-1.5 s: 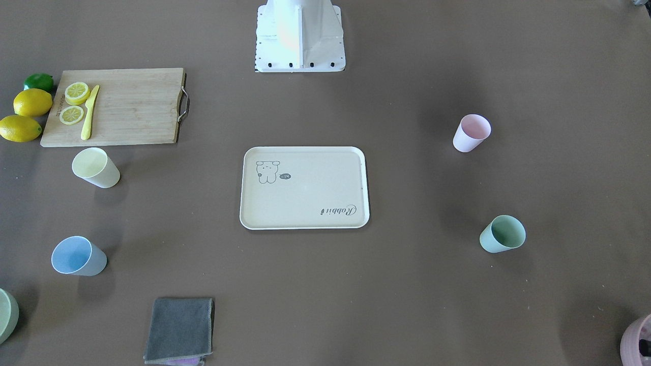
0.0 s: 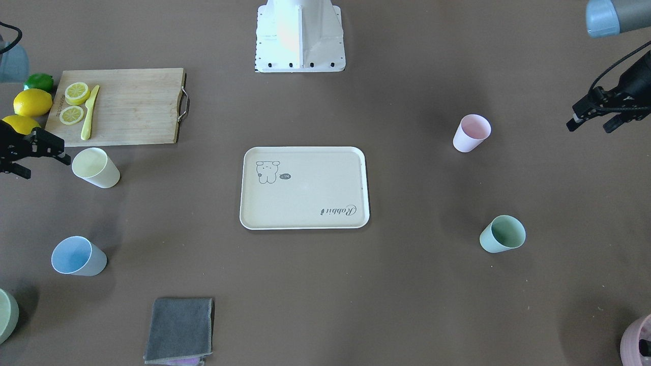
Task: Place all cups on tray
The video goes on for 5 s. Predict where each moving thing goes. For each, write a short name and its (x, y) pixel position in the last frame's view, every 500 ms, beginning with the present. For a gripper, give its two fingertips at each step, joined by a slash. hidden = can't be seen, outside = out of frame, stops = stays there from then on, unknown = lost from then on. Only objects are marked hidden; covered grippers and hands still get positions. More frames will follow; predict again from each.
cream cup: (96, 168) (96, 168) (109, 168) (148, 169) (209, 163) (246, 157) (254, 157) stops
pink cup: (471, 133) (471, 133) (471, 133) (471, 133) (471, 133) (467, 132) (441, 138) (398, 152) (366, 159) (341, 159) (333, 159)
robot's left gripper: (603, 132)/(569, 130) (587, 134)/(553, 133) (557, 133)/(525, 132) (525, 128)/(495, 126) (505, 128)/(478, 126) (484, 133)/(477, 133) (463, 136)/(462, 136) (415, 151)/(414, 151) (369, 156)/(368, 156) (349, 158)/(348, 158) (348, 156)/(340, 157)
robot's right gripper: (70, 162)/(32, 174) (92, 164)/(62, 174) (97, 174)/(94, 175) (145, 177)/(144, 177) (206, 168)/(205, 168) (239, 161)/(238, 161) (247, 162)/(237, 164) (218, 169)/(182, 175) (101, 206)/(59, 214) (61, 230)/(17, 236) (58, 249)/(18, 251)

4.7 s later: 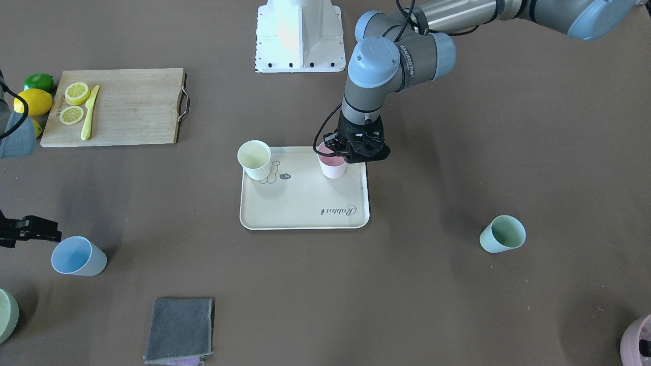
blue cup: (78, 256) (81, 255) (84, 255) (104, 250) (169, 235) (202, 221) (236, 207) (265, 194) stops
green cup: (503, 234) (503, 234) (503, 234) (503, 234) (503, 234) (503, 234) (503, 234) (496, 233) (437, 222) (379, 211) (351, 203)
robot's left gripper: (347, 157)/(345, 157) (354, 155)/(335, 157) (369, 156)/(334, 159) (460, 191)/(419, 190) (543, 235)/(500, 232) (561, 245)/(519, 242) (549, 239)/(512, 236) (529, 234)/(512, 233) (488, 225)/(487, 225) (395, 211)/(394, 211) (354, 194)/(353, 194)
robot's right gripper: (58, 238)/(15, 242) (61, 252)/(22, 254) (76, 251)/(47, 252) (82, 253)/(81, 253) (164, 232)/(163, 232) (235, 201)/(234, 201) (252, 193)/(251, 193) (260, 195)/(236, 196) (219, 208)/(178, 209) (159, 220)/(118, 223) (146, 220)/(105, 223)

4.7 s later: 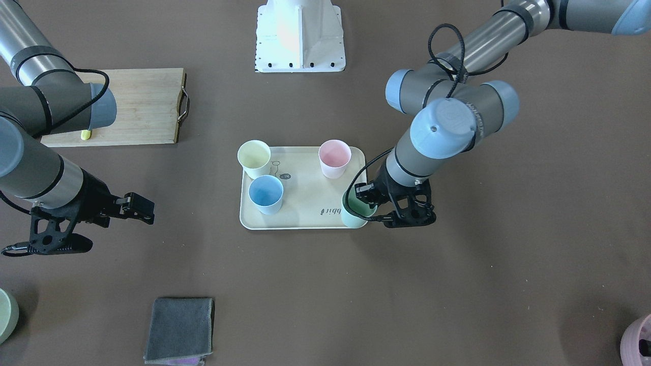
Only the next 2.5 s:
green cup: (358, 207) (347, 201) (337, 195) stops
robot's left gripper: (374, 205)/(373, 205) (350, 191)/(348, 191) (381, 190)/(357, 190) (495, 183)/(453, 180) (618, 176)/(571, 169) outside/(609, 156)
robot's right gripper: (151, 221)/(110, 224) (145, 220)/(104, 223) (124, 224)/(82, 228) (58, 227)/(13, 233) outside outside

